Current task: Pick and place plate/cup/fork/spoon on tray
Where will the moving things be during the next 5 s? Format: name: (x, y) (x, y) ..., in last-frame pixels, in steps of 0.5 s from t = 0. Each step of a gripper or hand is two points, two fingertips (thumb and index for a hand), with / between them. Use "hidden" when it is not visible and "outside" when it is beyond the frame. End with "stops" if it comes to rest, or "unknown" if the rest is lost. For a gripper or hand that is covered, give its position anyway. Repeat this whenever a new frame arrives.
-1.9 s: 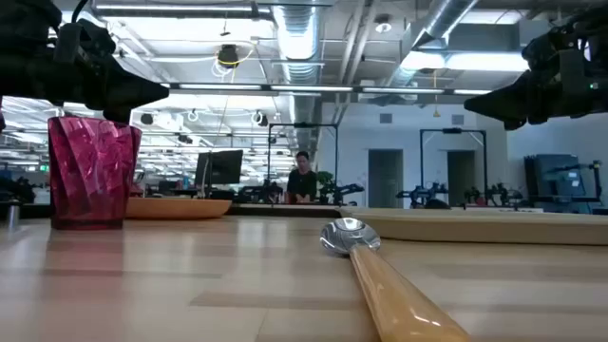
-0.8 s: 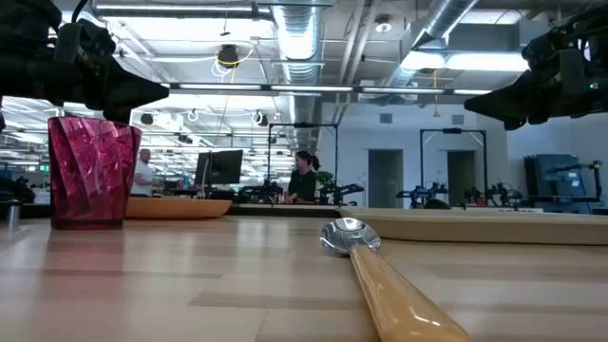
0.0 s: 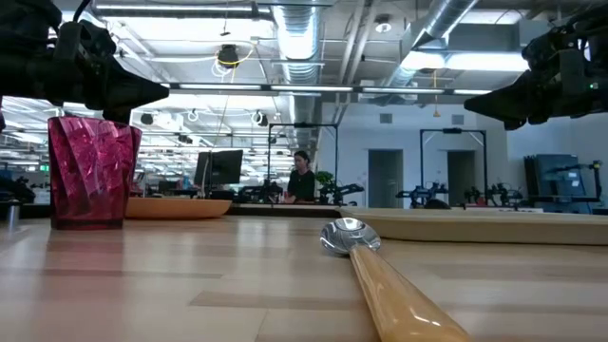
beige tray: (489, 225) (489, 225) (489, 225) (489, 225) (489, 225) (489, 225) (489, 225) (489, 225) (461, 227) (429, 216) (385, 189)
robot's left gripper: (168, 96)/(168, 96) (169, 62)/(169, 62) (205, 48)/(205, 47) (280, 97)/(281, 95) (334, 180)/(346, 171) (344, 212)/(360, 205) (338, 214)/(354, 208) (344, 223)/(357, 219) (342, 216)/(345, 215) (339, 193)/(342, 192) (317, 151)/(319, 151)

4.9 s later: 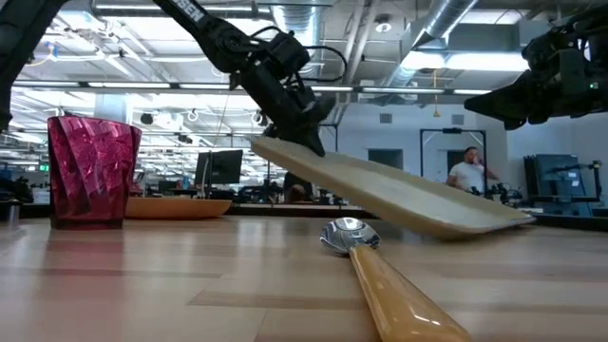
beige tray: (391, 190) (361, 187) (372, 190) (383, 193) (382, 200) (378, 207) (386, 209) (382, 214) (378, 218) stops
human hand: outside outside outside outside (334, 17)/(275, 2) (313, 57)/(230, 12) (283, 122)/(185, 62) (185, 141)/(9, 14) outside outside outside
robot's left gripper: (320, 156)/(322, 155) (308, 151)/(309, 151) (316, 140)/(317, 140) (337, 144)/(338, 144) (346, 174)/(346, 174) (340, 187)/(340, 187) (340, 189)/(340, 189) (335, 194)/(335, 194) (333, 192)/(333, 192) (332, 182)/(333, 182) (335, 184)/(335, 184)

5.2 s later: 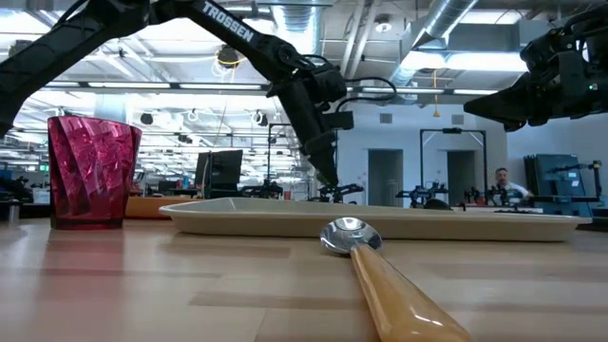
orange plate: (167, 208) (167, 208) (167, 208) (167, 208) (166, 208) (162, 198) (217, 166) (295, 155) (331, 180) (339, 185) (343, 192)
robot's left gripper: (337, 183)/(337, 183) (309, 171)/(309, 171) (206, 148)/(206, 148) (181, 183)/(183, 183) (170, 205)/(171, 210) (167, 203)/(168, 203) (220, 134)/(220, 134) (316, 138)/(316, 138) (333, 174)/(333, 174) (337, 184)/(337, 184) (344, 183)/(344, 183)

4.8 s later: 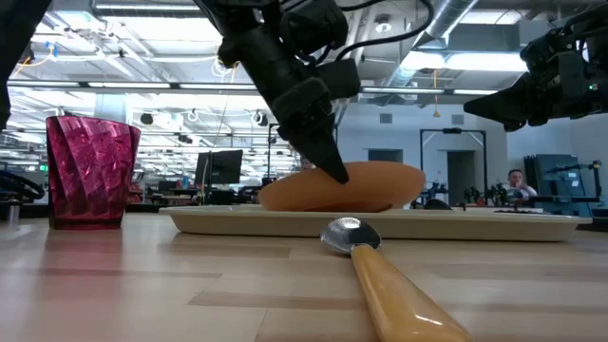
orange plate: (342, 188) (345, 197) (348, 205) stops
robot's left gripper: (344, 183)/(344, 183) (343, 200)/(343, 200) (345, 185)/(346, 183) (312, 112)/(312, 111) (245, 85)/(245, 85) (224, 103)/(224, 103) (222, 109)/(222, 109) (219, 113)/(219, 113) (217, 118)/(217, 118) (212, 89)/(212, 89) (148, 93)/(147, 90)
robot's right gripper: (465, 109)/(464, 111) (465, 108)/(463, 109) (464, 110)/(463, 111) (465, 148)/(466, 148) (448, 171)/(448, 171) (431, 203)/(432, 203) (388, 202)/(388, 202) (371, 208)/(371, 208) (367, 203)/(367, 203) (359, 157)/(359, 157) (374, 138)/(374, 138)

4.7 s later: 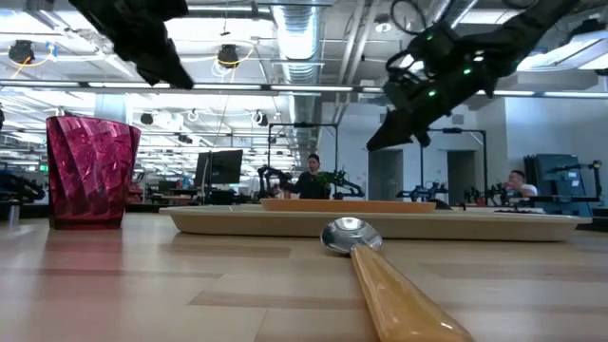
pink translucent cup: (90, 172) (90, 172) (90, 172) (134, 153) (240, 127) (247, 169) (250, 176) (253, 182) stops
robot's left gripper: (193, 87)/(193, 87) (121, 97)/(118, 92) (114, 129)/(109, 129) (131, 106)/(130, 106) (238, 104)/(238, 104) (251, 139)/(251, 139) (254, 152)/(254, 152) (256, 152)/(256, 152) (261, 144)/(261, 144) (238, 114)/(238, 113) (192, 172)/(192, 172)
robot's right gripper: (367, 146)/(367, 146) (373, 136)/(373, 136) (372, 136)/(373, 136) (373, 137)/(373, 137) (373, 137)/(373, 137) (372, 136)/(372, 136) (371, 135)/(372, 135) (371, 135)/(371, 135) (372, 135)/(372, 136) (428, 147)/(428, 147) (498, 190)/(498, 190)

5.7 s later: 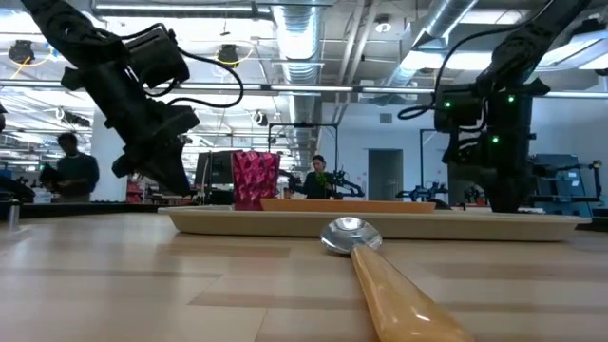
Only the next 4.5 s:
beige tray: (374, 223) (367, 223) (363, 224) (358, 225) (349, 225) stops
orange plate: (348, 207) (340, 207) (335, 207) (330, 207) (324, 207) stops
pink translucent cup: (256, 184) (249, 184) (242, 184) (237, 184) (233, 184) stops
robot's left gripper: (188, 195)/(188, 195) (194, 216)/(194, 216) (185, 222)/(185, 222) (175, 215)/(175, 215) (170, 215)/(170, 215) (163, 217)/(163, 217) (156, 194)/(156, 194) (172, 141)/(172, 141) (158, 128)/(158, 128) (158, 127)/(158, 127)
robot's right gripper: (498, 226)/(499, 226) (491, 225)/(491, 225) (490, 225)/(490, 225) (489, 226)/(489, 226) (487, 226)/(488, 226) (488, 226)/(488, 226) (494, 222)/(495, 222) (475, 166)/(475, 166) outside outside

